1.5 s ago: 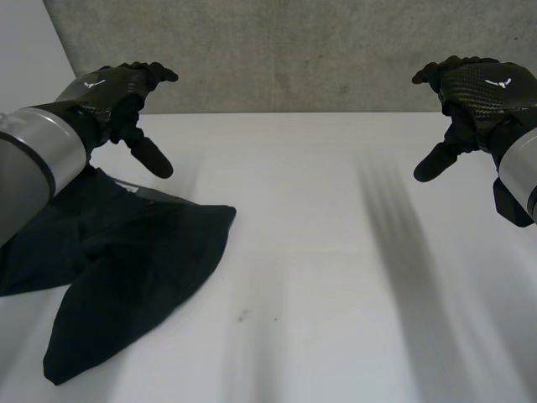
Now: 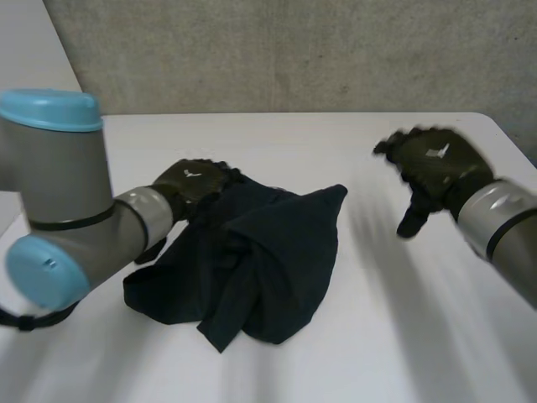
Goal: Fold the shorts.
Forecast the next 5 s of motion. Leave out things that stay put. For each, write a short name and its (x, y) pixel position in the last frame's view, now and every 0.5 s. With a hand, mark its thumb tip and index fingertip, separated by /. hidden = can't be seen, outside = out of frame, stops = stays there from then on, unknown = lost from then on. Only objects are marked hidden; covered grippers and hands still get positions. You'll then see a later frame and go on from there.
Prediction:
dark navy shorts: (248, 262) (257, 258) (267, 254) (256, 264) (245, 274) (243, 277) (243, 279) (273, 196) (309, 275) (307, 280) (307, 276)
left gloved robot hand: (220, 212)/(242, 176) (212, 220)/(229, 186) (205, 228)/(216, 195) (194, 245)/(205, 192) (183, 262)/(194, 190) (198, 308)/(207, 246) (220, 361)/(226, 316) (85, 146)/(94, 119) (160, 241)/(169, 210) (159, 265)/(170, 231) (172, 249)/(184, 226)
right gloved robot hand: (402, 234)/(374, 152) (386, 223)/(365, 169) (370, 212)/(355, 186) (372, 247)/(351, 198) (373, 282)/(347, 209) (372, 282)/(348, 224) (370, 273)/(352, 239) (419, 128)/(401, 98) (368, 227)/(352, 204) (367, 234)/(349, 214) (375, 223)/(359, 199)

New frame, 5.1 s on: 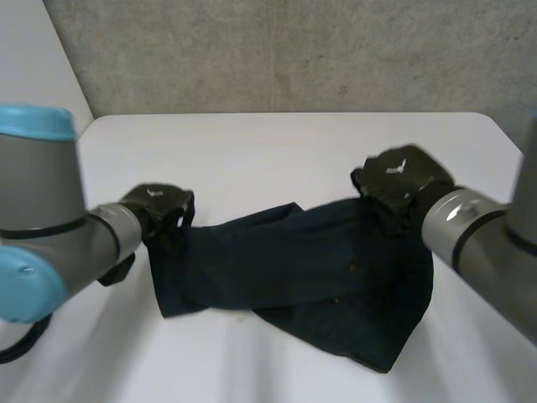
dark navy shorts: (307, 275) (297, 155) (282, 81) (251, 185) (257, 238) (264, 242) (270, 246) (270, 246) (284, 250) (290, 260) (267, 262)
left gloved robot hand: (175, 246)/(187, 225) outside outside (171, 204)/(179, 180) (167, 282)/(178, 252) (186, 246)/(201, 201) (196, 224)/(213, 165) (167, 261)/(185, 192) (169, 258)/(181, 183) (150, 239)/(159, 160) (200, 222)/(214, 137)
right gloved robot hand: (377, 221)/(361, 196) outside outside (345, 200)/(333, 177) (365, 270)/(347, 246) (361, 232)/(344, 198) (362, 217)/(346, 172) (379, 296)/(365, 237) (410, 283)/(397, 253) (298, 248)/(279, 223) (294, 230)/(259, 169)

